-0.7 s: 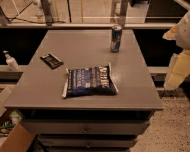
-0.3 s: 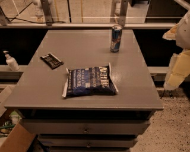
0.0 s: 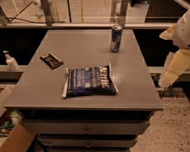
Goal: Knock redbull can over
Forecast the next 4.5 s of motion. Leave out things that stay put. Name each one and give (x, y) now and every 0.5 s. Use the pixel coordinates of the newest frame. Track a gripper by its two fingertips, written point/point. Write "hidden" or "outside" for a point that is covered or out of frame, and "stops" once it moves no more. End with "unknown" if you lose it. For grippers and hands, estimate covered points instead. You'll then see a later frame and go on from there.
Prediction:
Red Bull can: (116, 39) (116, 39) (116, 39) (116, 39) (116, 39) (116, 39) (116, 39) (116, 39) (112, 40) (103, 45)
robot gripper with yellow fingers: (162, 85)/(160, 36) (153, 75)/(158, 32) (148, 72)/(156, 33) (140, 72)/(152, 34) (127, 62)/(145, 33) (119, 52)/(140, 32) (114, 47)/(136, 34) (109, 42)/(126, 31) (104, 40)/(119, 29) (102, 40)/(114, 28)

